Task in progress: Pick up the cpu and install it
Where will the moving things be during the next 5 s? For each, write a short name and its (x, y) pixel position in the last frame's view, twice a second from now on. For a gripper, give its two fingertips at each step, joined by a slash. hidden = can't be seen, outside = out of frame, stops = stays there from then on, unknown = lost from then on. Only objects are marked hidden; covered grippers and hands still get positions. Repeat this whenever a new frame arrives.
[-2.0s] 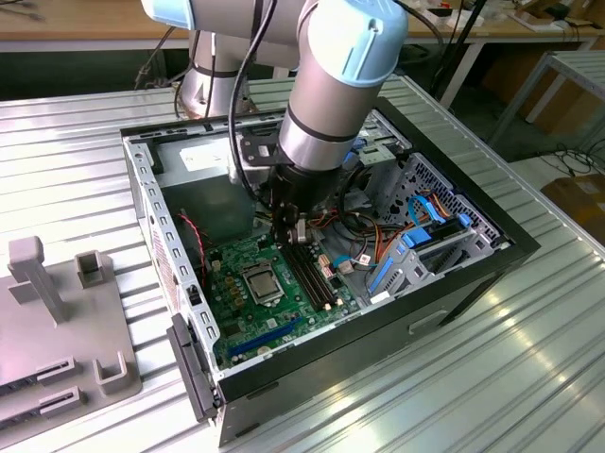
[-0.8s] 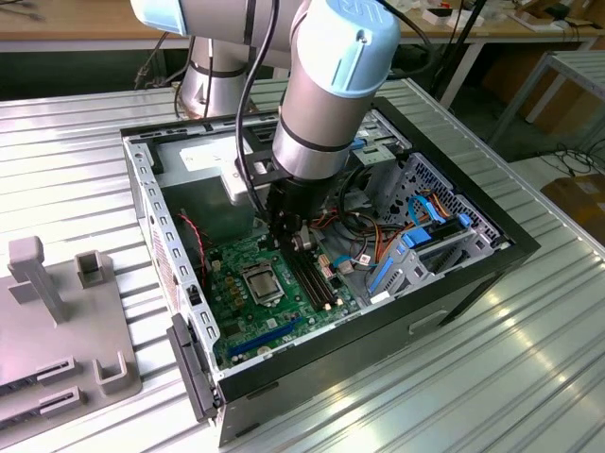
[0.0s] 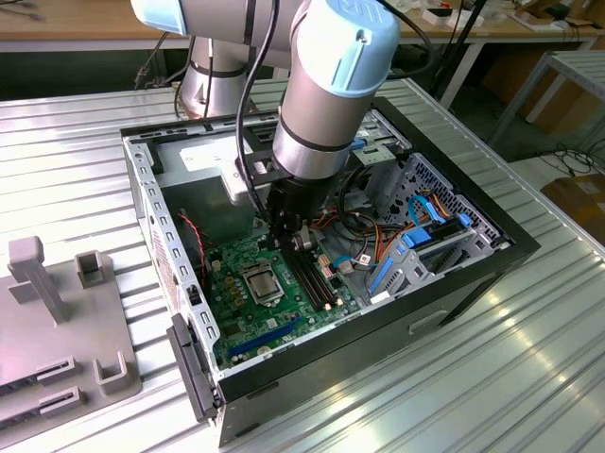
gripper: (274, 247)/(274, 247) (274, 247)/(275, 247) (275, 248)/(275, 248) (275, 248)/(275, 248) (275, 248)/(275, 248) (276, 249)/(276, 249) (277, 252)/(277, 253) (278, 255)/(278, 255) (278, 257)/(278, 257) stops

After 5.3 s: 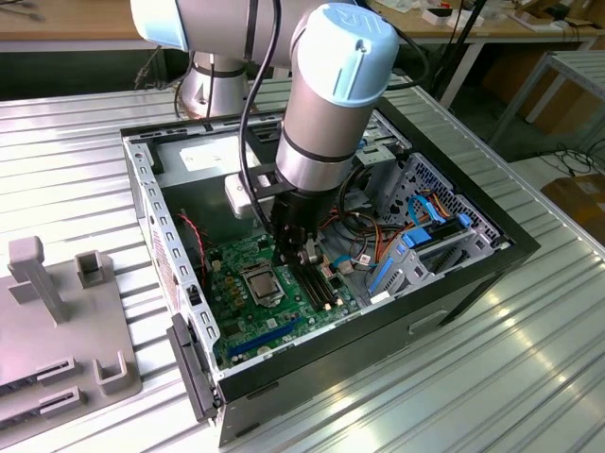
gripper: (280, 262)/(280, 263) (281, 264)/(281, 265) (281, 266)/(282, 267) (282, 269)/(282, 269) (284, 272)/(284, 272) (285, 274)/(285, 274) (286, 277)/(286, 277) (286, 279)/(286, 279) stops

